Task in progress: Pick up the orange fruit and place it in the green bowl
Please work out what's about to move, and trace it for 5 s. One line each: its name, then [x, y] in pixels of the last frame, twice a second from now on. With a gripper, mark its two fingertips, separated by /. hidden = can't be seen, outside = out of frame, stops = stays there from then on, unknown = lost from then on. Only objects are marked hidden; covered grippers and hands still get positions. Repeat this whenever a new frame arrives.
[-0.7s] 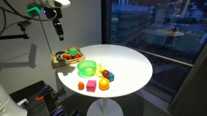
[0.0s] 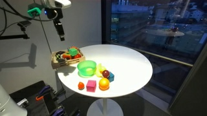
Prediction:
gripper: [62, 41]/[60, 35] [69, 42]/[67, 36] [76, 48]/[73, 44] [82, 56]/[76, 51] [90, 57]/[81, 54] [90, 58]/[81, 54] [89, 61]/[79, 57] [85, 68]/[75, 64] [83, 74]/[72, 70] [86, 77]/[75, 73] [87, 80]/[76, 76]

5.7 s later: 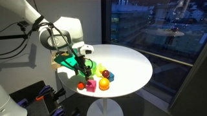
small red-orange strawberry: [81, 86] [81, 86] [81, 86] [81, 86] [81, 86] [81, 85] [80, 83] [81, 76] [83, 66] [86, 67] [88, 69]
gripper: [87, 80]/[77, 75] [85, 82]/[79, 75] [83, 85]/[79, 77] [84, 87]/[80, 78] [84, 89]/[80, 80] [83, 89]/[80, 83] [82, 87]/[80, 82] [83, 79]/[81, 74] [85, 68]/[83, 65] [88, 62]/[85, 59] [90, 62]/[85, 56]

